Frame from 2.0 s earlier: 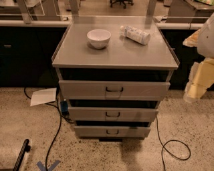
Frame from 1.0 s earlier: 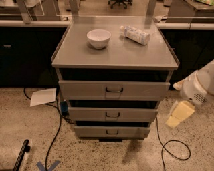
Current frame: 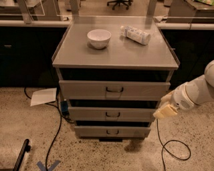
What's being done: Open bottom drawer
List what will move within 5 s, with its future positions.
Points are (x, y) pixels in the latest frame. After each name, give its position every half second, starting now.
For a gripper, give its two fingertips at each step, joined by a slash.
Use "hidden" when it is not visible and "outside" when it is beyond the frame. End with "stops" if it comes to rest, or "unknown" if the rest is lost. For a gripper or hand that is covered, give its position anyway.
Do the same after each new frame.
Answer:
robot gripper with yellow fingers: (161, 100)/(154, 116) (158, 105)/(157, 109) (156, 110)/(156, 112) (152, 119)/(152, 121) (145, 122)/(145, 124) (139, 121)/(140, 124) (137, 127)/(137, 130) (136, 129)/(136, 132) (135, 130)/(135, 133) (134, 131)/(134, 133) (132, 130)/(132, 132)

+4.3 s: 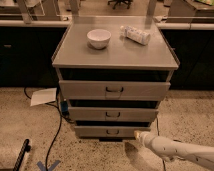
robot gripper with yellow fingers: (135, 131)/(135, 134) (133, 130)/(133, 133) (131, 129)/(131, 132) (130, 128)/(129, 131) (130, 127)/(129, 129) (130, 125)/(129, 128) (130, 124)/(129, 127) (130, 124)/(130, 127) (129, 125)/(129, 127) (128, 126)/(128, 128) (129, 129)/(129, 131)

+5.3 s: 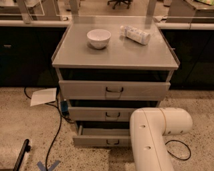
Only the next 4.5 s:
grey drawer with black handle: (113, 136) (113, 136) (113, 137) (113, 138) (113, 141) (113, 144) stops
robot gripper with yellow fingers: (132, 132)/(131, 134) (132, 133)/(131, 135) (133, 135)/(132, 137) (136, 137)/(135, 139) (138, 141)/(138, 143) (140, 145)/(139, 148) (142, 146)/(141, 148) (145, 144)/(145, 147) (147, 143)/(147, 145) (148, 142)/(147, 145)

